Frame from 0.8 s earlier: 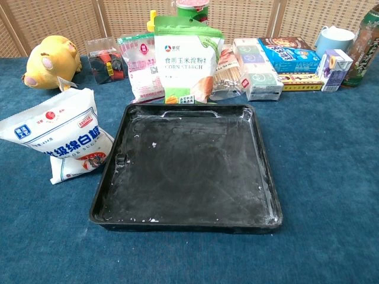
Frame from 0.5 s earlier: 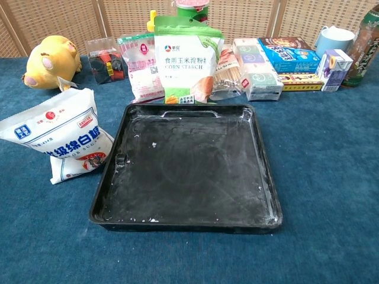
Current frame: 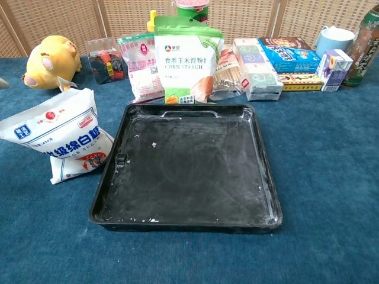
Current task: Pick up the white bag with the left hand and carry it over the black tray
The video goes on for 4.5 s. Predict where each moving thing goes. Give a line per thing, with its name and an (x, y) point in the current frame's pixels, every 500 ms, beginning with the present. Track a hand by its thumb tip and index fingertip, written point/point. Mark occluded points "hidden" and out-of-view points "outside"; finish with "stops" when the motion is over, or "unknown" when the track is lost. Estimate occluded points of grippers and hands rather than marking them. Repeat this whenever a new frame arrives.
white sugar bag: (64, 134) (64, 134) (64, 135) (75, 135) (87, 118) (109, 100) (146, 99) (138, 98) (104, 95) (86, 112)
left robot hand: (0, 139)/(9, 85) (44, 162)/(43, 110) (73, 168)/(67, 122) (76, 158)/(77, 120) (73, 132)/(81, 98) (90, 101)/(103, 70) (124, 84)/(146, 61) (118, 89)/(136, 64) (88, 102)/(95, 69) (73, 121)/(78, 91)

